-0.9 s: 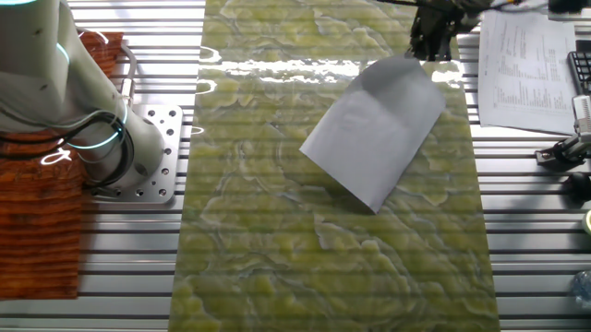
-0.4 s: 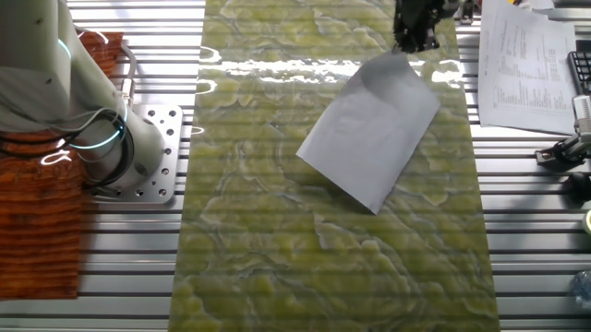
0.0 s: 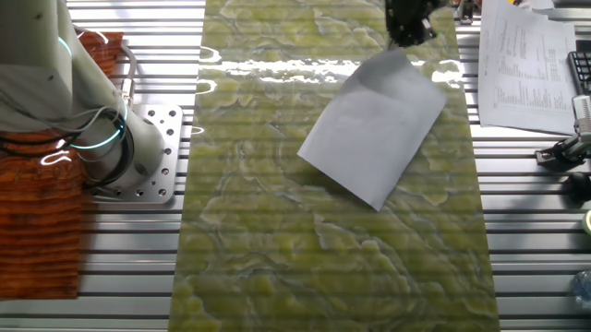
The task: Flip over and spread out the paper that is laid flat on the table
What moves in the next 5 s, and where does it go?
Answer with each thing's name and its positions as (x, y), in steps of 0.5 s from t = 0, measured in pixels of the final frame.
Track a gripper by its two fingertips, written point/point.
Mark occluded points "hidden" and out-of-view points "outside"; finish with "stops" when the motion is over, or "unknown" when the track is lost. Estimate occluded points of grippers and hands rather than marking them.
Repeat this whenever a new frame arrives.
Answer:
white sheet of paper: (373, 127) (372, 125) (371, 125) (373, 129) (377, 134) stops
gripper: (389, 48)/(389, 48) (383, 48)/(383, 48) (381, 50)/(381, 50) (383, 52)/(383, 52) (381, 51)/(385, 54) (378, 47)/(387, 57) (378, 47)/(388, 57) (378, 47)/(387, 57) (378, 47)/(387, 57) (388, 51)/(399, 63) (413, 67)/(414, 68)

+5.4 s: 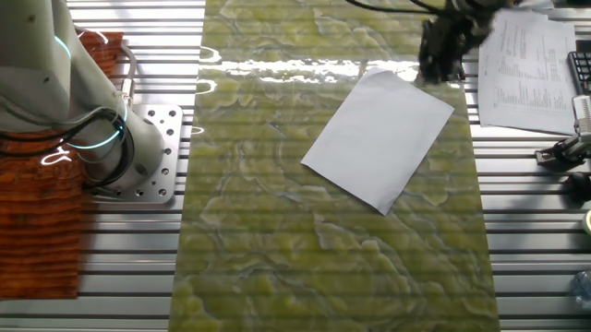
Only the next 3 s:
gripper: (420, 86)/(420, 86) (424, 103)/(424, 103) (417, 91)/(417, 91) (411, 77)/(411, 77) (418, 101)/(418, 101) (419, 100)/(419, 100) (425, 136)/(425, 136)

